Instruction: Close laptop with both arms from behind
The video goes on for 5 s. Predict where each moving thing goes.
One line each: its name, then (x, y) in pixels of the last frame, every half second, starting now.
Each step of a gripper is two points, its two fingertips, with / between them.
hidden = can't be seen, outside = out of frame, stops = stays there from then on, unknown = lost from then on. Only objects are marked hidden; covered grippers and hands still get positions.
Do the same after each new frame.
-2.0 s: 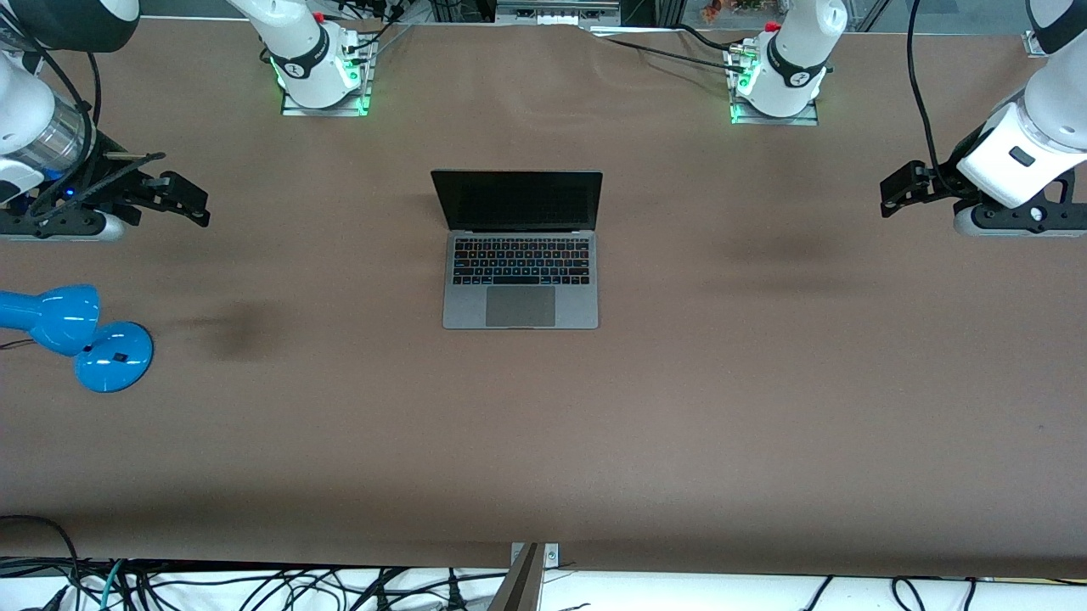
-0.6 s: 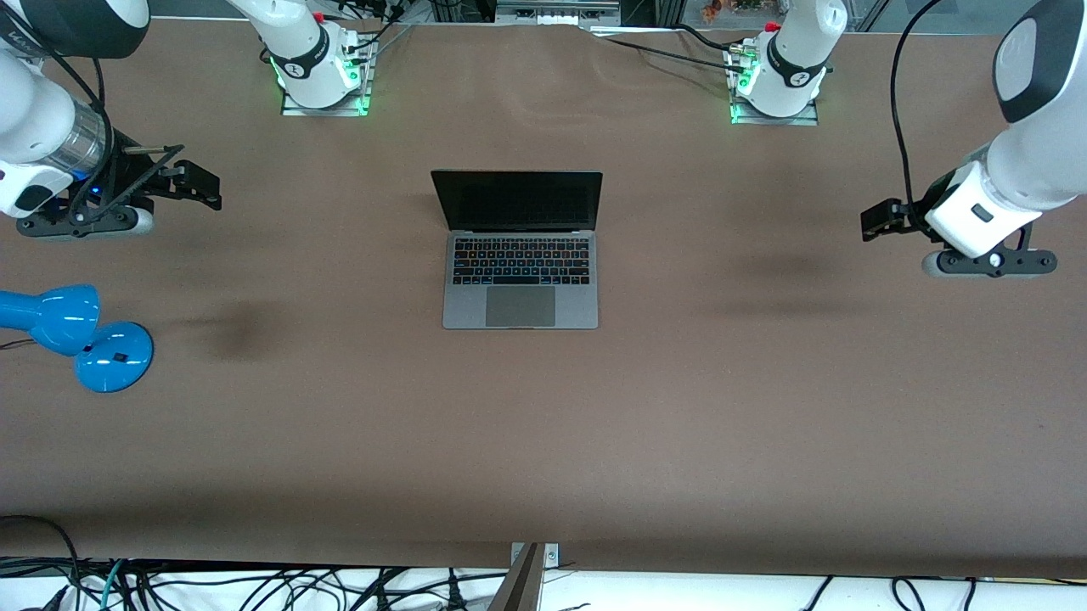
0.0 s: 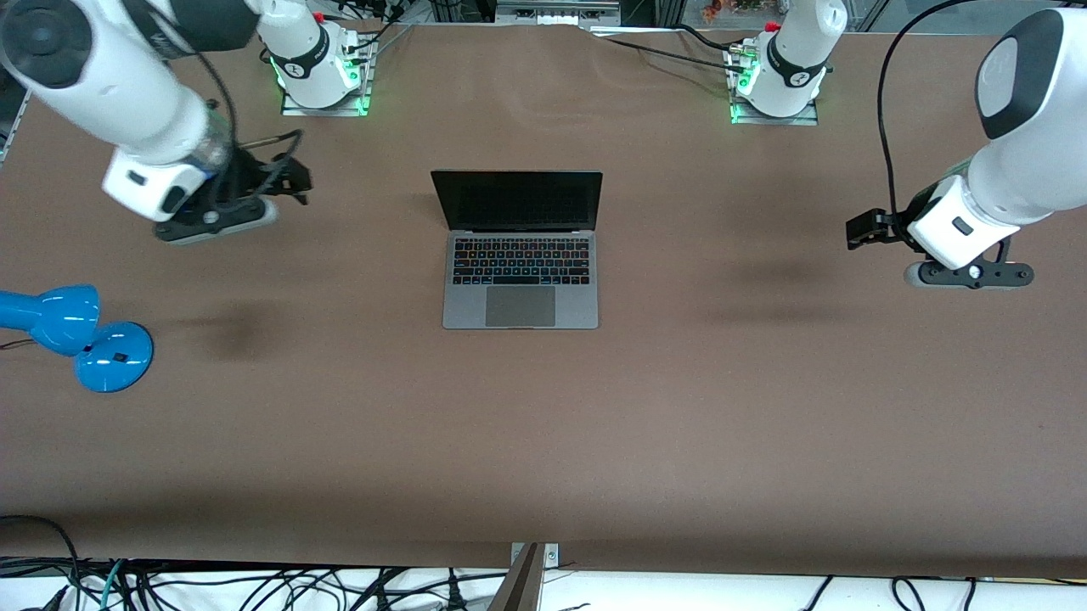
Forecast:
robot's left gripper: (850, 244)/(911, 245) (786, 212)/(847, 217) (718, 177)/(777, 176) (640, 152)/(693, 144) (595, 142)/(619, 135) (601, 139)/(602, 139) (583, 154)/(584, 154) (579, 163)/(579, 163) (578, 174)/(578, 173) (576, 180)/(576, 180) (576, 183)/(577, 183)
robot's right gripper: (244, 214)/(304, 200) (349, 183)/(407, 171) (413, 154)/(454, 150) (437, 149)/(440, 148) (435, 147)/(435, 147) (437, 151)/(438, 151) (441, 156)/(441, 156) (445, 164)/(446, 164) (449, 173)/(449, 173) (446, 182)/(446, 182) (443, 194)/(443, 193)

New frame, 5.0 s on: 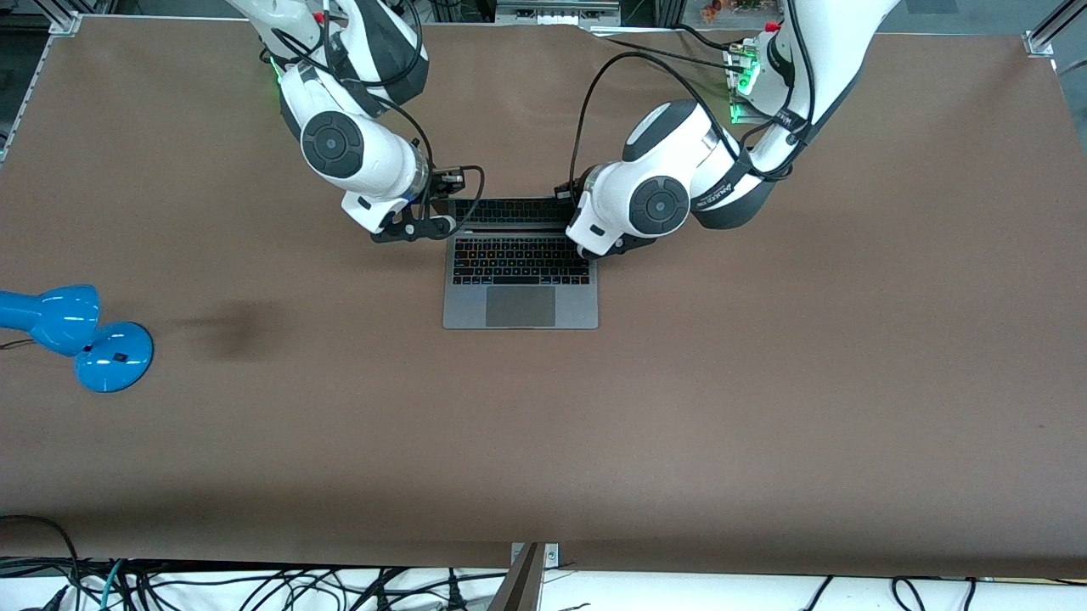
robot's left gripper: (576, 183)/(577, 183) (576, 184)/(577, 184) (580, 199)/(581, 198) (580, 213)/(581, 213) (576, 220)/(576, 220) (572, 226)/(573, 226) (569, 232)/(570, 232) (572, 240)/(573, 240) (569, 247)/(569, 247) (570, 254)/(570, 254) (570, 258)/(571, 258)
robot's right gripper: (443, 194)/(443, 194) (440, 204)/(441, 204) (437, 213)/(438, 213) (440, 223)/(440, 223) (437, 237)/(438, 237) (436, 253)/(437, 253) (442, 266)/(442, 266) (439, 283)/(440, 283) (438, 293)/(438, 293) (443, 305)/(443, 305) (443, 321)/(444, 321)

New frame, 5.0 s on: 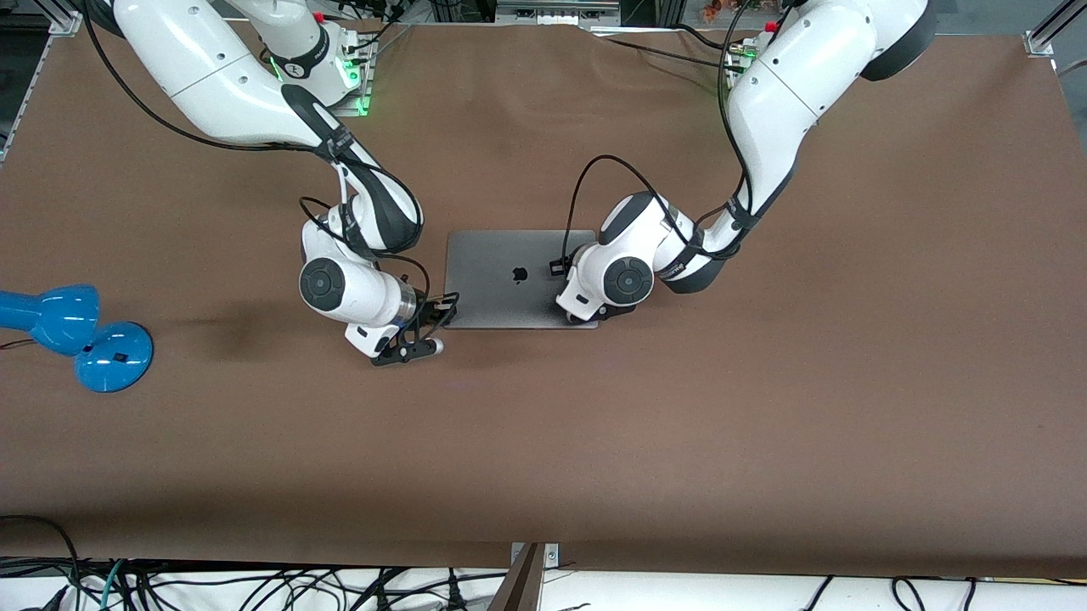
robot's left gripper: (570, 258)/(571, 258) (570, 259)/(571, 259) (570, 259)/(571, 259) (568, 266)/(578, 264) (573, 256)/(612, 252) (625, 231)/(678, 229) (715, 221)/(773, 220) (795, 205)/(859, 205) (804, 183)/(869, 186) (805, 173)/(871, 179) (813, 172)/(879, 179)
robot's right gripper: (444, 321)/(444, 321) (447, 324)/(447, 324) (447, 329)/(449, 328) (409, 344)/(438, 338) (322, 325)/(371, 319) (226, 281)/(285, 278) (164, 241)/(228, 242) (119, 178)/(188, 182) (96, 146)/(166, 153) (99, 147)/(168, 154) (122, 154)/(188, 161)

